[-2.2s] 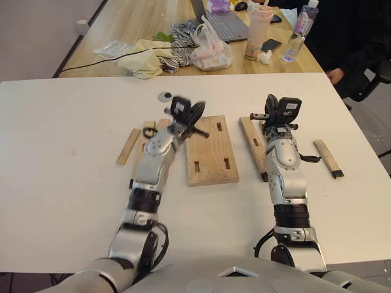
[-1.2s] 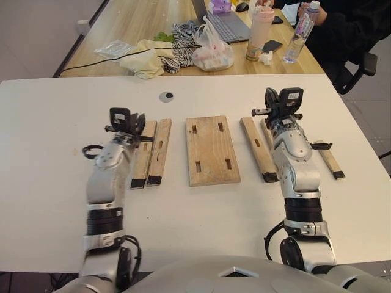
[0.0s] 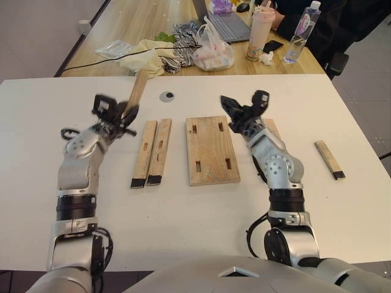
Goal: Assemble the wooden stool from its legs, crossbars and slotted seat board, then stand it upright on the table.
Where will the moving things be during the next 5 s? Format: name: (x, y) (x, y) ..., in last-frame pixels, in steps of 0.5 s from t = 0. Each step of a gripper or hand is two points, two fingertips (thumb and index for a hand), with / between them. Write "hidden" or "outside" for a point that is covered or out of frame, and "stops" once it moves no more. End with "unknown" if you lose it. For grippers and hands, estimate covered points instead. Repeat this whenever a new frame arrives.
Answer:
plain wooden crossbar: (135, 96) (182, 90) (207, 101) (239, 102) (295, 114) (275, 122) (271, 125) (271, 126) (268, 133) (265, 136) (260, 118)
black-tipped wooden leg: hidden (258, 149) (258, 149) (258, 149) (258, 149) (256, 147) (259, 147) (263, 146) (262, 152) (259, 154) (241, 140)
left gripper: (127, 102)/(139, 105) (172, 95)/(182, 103) (191, 107)/(201, 115) (183, 103)/(196, 110) (162, 105)/(168, 106) (158, 105)/(164, 105) (156, 105)/(161, 105) (155, 105)/(159, 106) (153, 111)/(158, 111) (161, 105)/(166, 105) (173, 92)/(177, 93)
right gripper: (221, 98)/(222, 95) (204, 71)/(208, 70) (210, 79)/(215, 78) (245, 82)/(250, 79) (304, 99)/(310, 95) (282, 107)/(288, 104) (275, 111)/(282, 110) (272, 114)/(280, 114) (263, 146)/(274, 141) (259, 167)/(273, 160) (254, 162)/(265, 153)

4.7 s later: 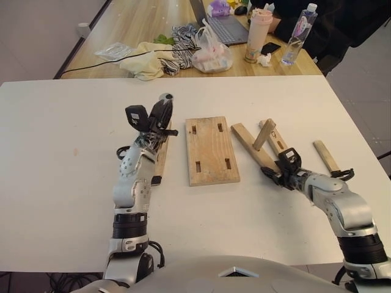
slotted wooden seat board: (212, 150) (212, 150) (212, 150) (212, 150) (212, 150) (212, 150) (215, 148) (225, 138) (220, 142) (217, 142) (214, 142)
plain wooden crossbar: (264, 135) (257, 107) (250, 79) (240, 70) (226, 93) (216, 128) (224, 137) (222, 120) (224, 131) (222, 133) (219, 136)
black-tipped wooden leg: (258, 152) (230, 132) (203, 113) (187, 105) (183, 115) (184, 131) (189, 137) (189, 131) (189, 132) (187, 132) (186, 132)
left gripper: (167, 99)/(172, 98) (177, 87)/(181, 89) (187, 76)/(190, 80) (180, 69)/(183, 72) (176, 81)/(181, 85) (190, 107)/(198, 119) (198, 120)/(203, 138) (191, 118)/(197, 133) (194, 119)/(197, 136) (192, 120)/(195, 138) (190, 120)/(194, 140)
right gripper: (261, 168)/(274, 161) (249, 158)/(259, 147) (237, 149)/(243, 133) (231, 150)/(235, 131) (241, 132)/(245, 118) (260, 98)/(264, 94) (260, 98)/(263, 95) (261, 102)/(263, 99) (259, 112)/(261, 110) (258, 116)/(260, 113) (257, 120)/(259, 117)

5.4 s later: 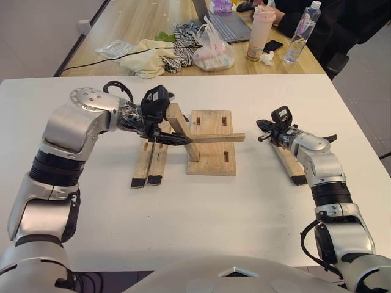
black-tipped wooden leg: (159, 152) (159, 152) (159, 152) (159, 152) (159, 153) (154, 152) (149, 129) (162, 64) (195, 21) (217, 35) (251, 81)
black-tipped wooden leg: (144, 154) (144, 154) (145, 153) (145, 153) (143, 156) (130, 157) (117, 156) (112, 154) stops
left gripper: (189, 120)/(192, 141) (149, 111)/(161, 127) (139, 131)/(154, 139) (153, 138)/(169, 145) (153, 144)/(168, 153) (148, 148)/(162, 155) (142, 128)/(155, 136) (152, 60)/(166, 76) (181, 14)/(193, 38) (190, 41)/(194, 58) (169, 41)/(175, 49)
right gripper: (256, 123)/(258, 120) (265, 117)/(268, 115) (287, 103)/(290, 101) (299, 97)/(303, 96) (296, 99)/(300, 98) (295, 98)/(299, 97) (293, 79)/(297, 78) (279, 31)/(289, 30) (263, 0)/(279, 0) (267, 0)/(283, 0) (275, 45)/(283, 41)

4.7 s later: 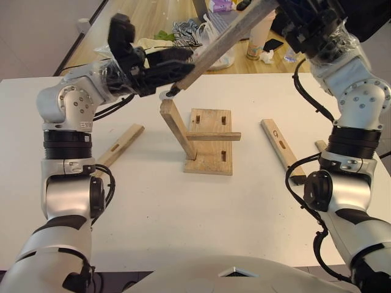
slotted wooden seat board: (210, 142) (210, 142) (210, 142) (207, 145) (203, 145) (199, 145) (197, 146) (196, 147) (194, 148) stops
plain wooden crossbar: (214, 136) (214, 136) (214, 136) (210, 142) (207, 143) (204, 143) (202, 144) (200, 144) (199, 145) stops
black-tipped wooden leg: (180, 129) (180, 129) (180, 129) (173, 138) (171, 140) (168, 143) (166, 144) (164, 146) (162, 147) stops
black-tipped wooden leg: (226, 41) (267, 108) (255, 123) (249, 130) (246, 132) (242, 134) (239, 134) (236, 134) (233, 133) stops
black smartphone: hidden hidden hidden (301, 19) (313, 26) (325, 32) (330, 35) (330, 36) stops
left gripper: (193, 52)/(195, 67) (153, 33)/(162, 37) (164, 43)/(172, 46) (185, 63)/(197, 76) (190, 85)/(202, 98) (196, 107)/(206, 120) (202, 124)/(211, 135) (210, 139)/(216, 146) (218, 153)/(221, 157) (221, 148)/(224, 153) (223, 140)/(226, 144)
right gripper: (269, 0)/(284, 0) (279, 75)/(282, 68) (260, 98)/(263, 89) (248, 118)/(249, 103) (244, 125)/(243, 109) (239, 132)/(237, 114) (236, 135)/(232, 116) (232, 135)/(229, 116) (229, 134)/(225, 117) (227, 133)/(224, 116) (225, 131)/(222, 114)
hand on the left: outside outside outside (300, 13)/(297, 26) (311, 18)/(314, 32) (322, 23)/(331, 37) (327, 26)/(337, 39) (327, 27)/(336, 40) (327, 28)/(336, 41) stops
hand on the right: outside outside outside (381, 39)/(372, 52) (361, 54)/(355, 65) (341, 69)/(338, 77) outside outside outside outside outside

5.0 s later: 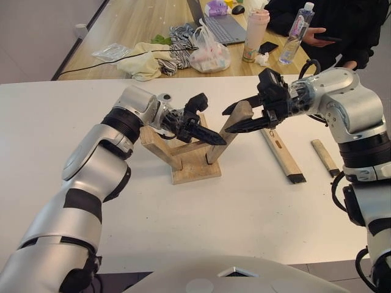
slotted wooden seat board: (192, 148) (181, 144) (188, 139) (192, 137) (192, 137) (197, 140) (206, 144) (216, 149) (217, 152) (213, 150) (215, 143)
plain wooden crossbar: (196, 146) (180, 140) (180, 137) (188, 134) (188, 134) (193, 136) (201, 141) (210, 145) (207, 147) (193, 137) (189, 122)
black-tipped wooden leg: (161, 148) (143, 140) (150, 132) (152, 126) (152, 126) (158, 128) (168, 130) (178, 132) (177, 130) (172, 117) (177, 101)
black-tipped wooden leg: (230, 132) (211, 129) (212, 132) (221, 128) (221, 128) (227, 133) (235, 140) (244, 148) (238, 153) (215, 149) (204, 137)
black smartphone: (327, 38) (326, 37) (330, 40) (335, 35) stops
left gripper: (223, 140)/(226, 144) (203, 147)/(206, 153) (201, 153)/(203, 159) (210, 129)/(212, 136) (153, 76)/(157, 79) (139, 69)/(144, 71) (154, 92)/(158, 95) (168, 115)/(172, 118) (173, 122)/(177, 125) (171, 112)/(175, 115) (168, 110)/(172, 112)
right gripper: (225, 131)/(222, 114) (204, 125)/(204, 108) (206, 142)/(205, 118) (208, 142)/(207, 117) (223, 112)/(222, 89) (235, 103)/(234, 84) (243, 106)/(244, 94) (251, 110)/(254, 105) (244, 114)/(248, 112) (217, 104)/(221, 102) (228, 102)/(231, 99)
hand on the left: (326, 30)/(334, 42) (323, 29)/(332, 41) (326, 31)/(336, 44) (333, 27)/(342, 40) (333, 27)/(342, 40) (333, 27)/(342, 41) (332, 28)/(341, 41) (332, 28)/(341, 42) stops

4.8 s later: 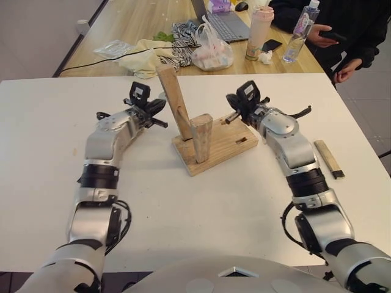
slotted wooden seat board: (214, 144) (215, 141) (216, 139) (216, 138) (214, 145) (211, 151) stops
plain wooden crossbar: (188, 122) (190, 121) (193, 119) (197, 117) (203, 109) (210, 102) stops
black-tipped wooden leg: (176, 102) (178, 100) (179, 99) (186, 97) (210, 96) (233, 94) (238, 93) stops
black-tipped wooden leg: (202, 138) (205, 135) (209, 132) (209, 127) (198, 112) (187, 96) (185, 93) stops
black-tipped short crossbar: (329, 159) hidden hidden hidden hidden (329, 159) (329, 159) (329, 159) (330, 157) (304, 23) (200, 20)
black smartphone: (333, 36) (333, 36) (334, 37) (335, 38) (341, 43) (347, 47) (350, 51) (346, 54) (337, 63) hidden hidden
left gripper: (162, 100)/(166, 101) (178, 126)/(182, 128) (195, 153)/(198, 155) (206, 171)/(208, 174) (195, 156)/(198, 159) (185, 141)/(188, 143) (142, 113)/(146, 115) (121, 105)/(124, 106) (131, 104)/(135, 105) (149, 44)/(153, 44) (198, 12)/(203, 10)
right gripper: (226, 96)/(230, 94) (230, 110)/(233, 107) (235, 123)/(237, 121) (235, 135)/(237, 132) (217, 141)/(219, 138) (200, 147)/(201, 144) (264, 123)/(269, 119) (312, 153)/(326, 148) (328, 164)/(340, 160) (302, 47)/(318, 38) (210, 48)/(224, 31)
hand on the left: (331, 28)/(338, 42) (332, 29)/(338, 43) (332, 29)/(339, 43) (334, 30)/(340, 45) (340, 34)/(344, 49) (345, 39)/(348, 52) (348, 43)/(350, 56) (345, 45)/(342, 59) (340, 52)/(330, 67) (348, 42)/(339, 49) (340, 57)/(329, 68)
hand on the right: (335, 74)/(335, 81) (336, 75)/(336, 82) (337, 75)/(336, 82) (338, 74)/(337, 81) (339, 69)/(336, 77) (341, 64)/(336, 72) (343, 61)/(336, 70) (347, 58)/(334, 68) (338, 63)/(333, 71) outside outside

